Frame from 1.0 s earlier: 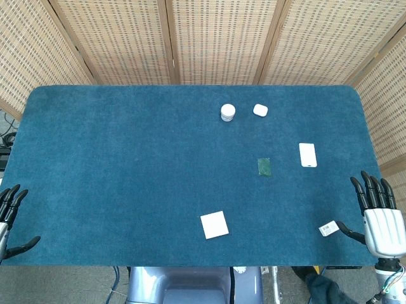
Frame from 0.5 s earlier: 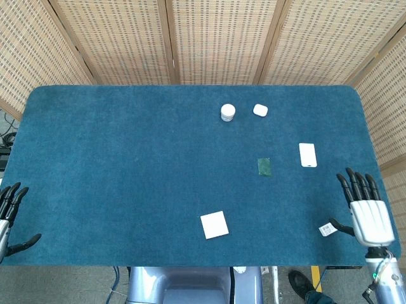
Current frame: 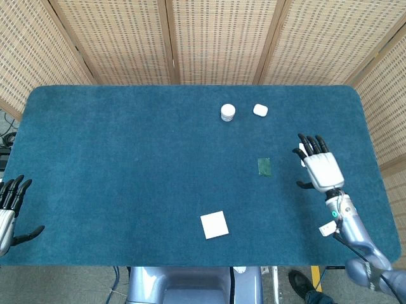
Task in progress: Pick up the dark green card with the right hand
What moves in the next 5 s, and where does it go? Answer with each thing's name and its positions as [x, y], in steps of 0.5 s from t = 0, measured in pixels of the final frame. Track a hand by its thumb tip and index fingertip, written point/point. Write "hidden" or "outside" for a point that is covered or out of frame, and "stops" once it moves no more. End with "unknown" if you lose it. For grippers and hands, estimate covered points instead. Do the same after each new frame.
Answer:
right robot hand: [297, 183]/[293, 150] [279, 173]/[274, 149] [272, 175]/[266, 156] [267, 175]/[260, 158] [266, 172]/[260, 155] [265, 161]/[261, 139] [261, 178]/[257, 156] [262, 177]/[259, 159] [264, 171]/[262, 160] stops

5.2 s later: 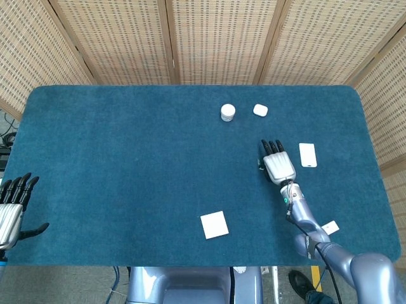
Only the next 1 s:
dark green card: [264, 165] [273, 127] [267, 147]
right robot hand: [264, 168]/[261, 160] [276, 127]/[276, 119] [271, 142]/[273, 103]

